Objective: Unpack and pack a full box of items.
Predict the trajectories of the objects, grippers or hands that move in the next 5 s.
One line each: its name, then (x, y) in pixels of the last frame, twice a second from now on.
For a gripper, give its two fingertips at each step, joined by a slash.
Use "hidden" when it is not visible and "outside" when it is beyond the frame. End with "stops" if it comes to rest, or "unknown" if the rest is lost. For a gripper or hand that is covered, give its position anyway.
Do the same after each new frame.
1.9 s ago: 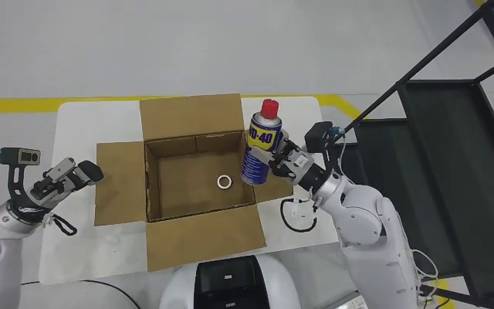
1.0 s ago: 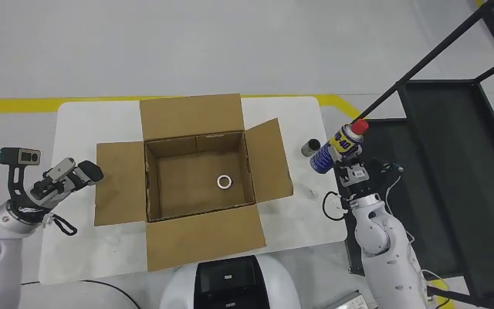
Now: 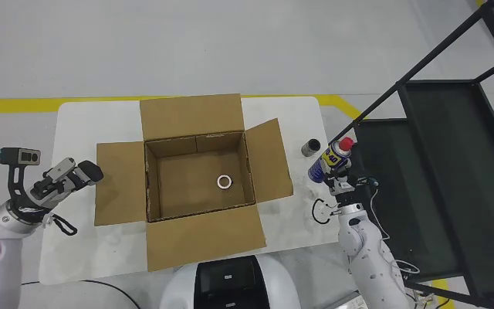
robot's right gripper: (322, 158)/(338, 156) (320, 159)/(336, 157) (318, 154)/(335, 153) (311, 161)/(337, 158) (318, 165)/(354, 159) (310, 155)/(353, 137) (247, 176)/(281, 135) (221, 196)/(244, 151) stops

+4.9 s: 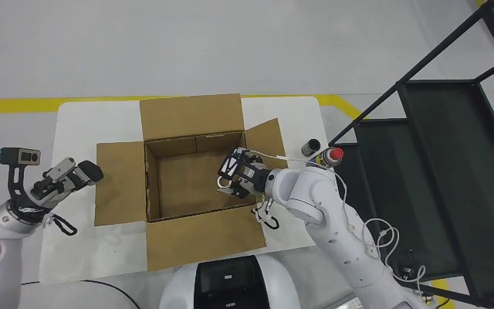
robot's right gripper: (218, 193)/(242, 150) (216, 199)/(229, 154) (212, 195)/(219, 152) (212, 196)/(218, 154) (216, 191)/(223, 153) (220, 187)/(226, 161) (220, 183)/(223, 167) (217, 186)/(222, 157) (224, 183)/(228, 164) (223, 182)/(226, 166) (220, 172)/(220, 172)

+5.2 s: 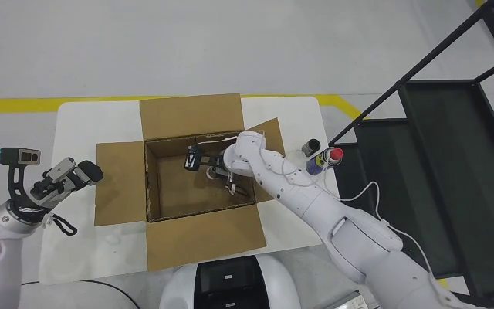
white tape roll: (213, 173) (213, 176) (213, 176) (212, 174) (250, 154) (278, 171) (302, 198) (298, 208) (309, 215) stops
robot's right gripper: (213, 168)/(213, 167) (215, 169)/(215, 168) (215, 169)/(215, 168) (214, 168)/(214, 168) (244, 147)/(244, 146) (313, 153)/(313, 153) (311, 193)/(312, 193) (301, 203)/(301, 203) (311, 207)/(312, 206) stops

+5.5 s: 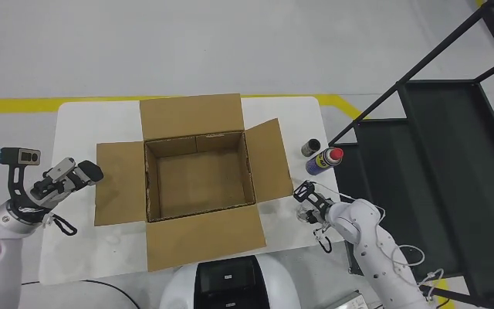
white tape roll: (303, 214) (303, 214) (303, 214) (303, 214) (306, 210) (314, 191) (295, 179) (258, 175) (226, 171) (219, 166) (212, 160)
robot's right gripper: (299, 218)/(320, 197) (304, 216)/(315, 204) (303, 215)/(312, 205) (302, 214)/(310, 207) (307, 207)/(307, 207) (319, 189)/(319, 188) (308, 157)/(309, 157) (245, 156)/(246, 156) (225, 168)/(226, 162) (244, 170)/(266, 124) (314, 160)/(352, 139)

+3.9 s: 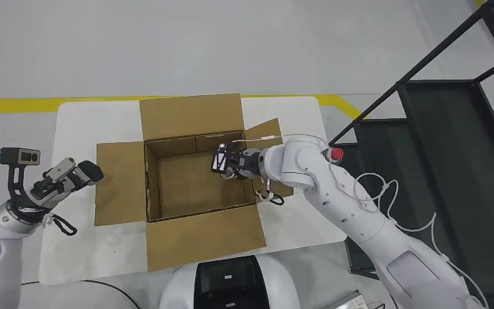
blue WD-40 spray can: (323, 161) (323, 161) (323, 161) (323, 161) (323, 161) (323, 161) (323, 161) (323, 161) (324, 159) (331, 152) (300, 164)
white tape roll: (228, 172) (221, 167) (214, 161) (210, 159) stops
robot's right gripper: (226, 164)/(227, 163) (232, 174)/(248, 130) (306, 158)/(343, 134) (319, 162)/(357, 143) (323, 166)/(359, 148) (320, 177)/(353, 163) (312, 170)/(342, 158) (313, 165)/(343, 154) (315, 157)/(332, 152) (324, 152)/(342, 144) (294, 169)/(312, 145)

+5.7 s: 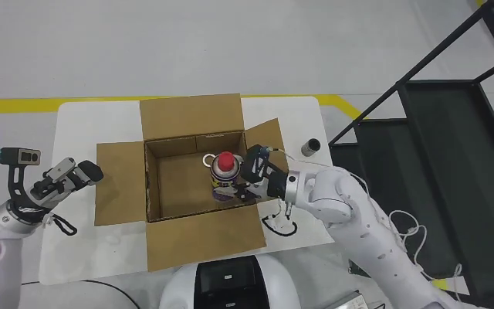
blue WD-40 spray can: (224, 177) (219, 178) (218, 177) (221, 169) (222, 174) (218, 179) (213, 184) stops
robot's right gripper: (215, 189)/(224, 163) (212, 185)/(221, 160) (208, 180)/(218, 165) (210, 167)/(227, 160) (210, 176)/(229, 168) (199, 180)/(234, 166) (192, 191)/(221, 159) (272, 163)/(296, 130) (314, 144)/(344, 128) (310, 146)/(343, 135) (306, 148)/(339, 138)

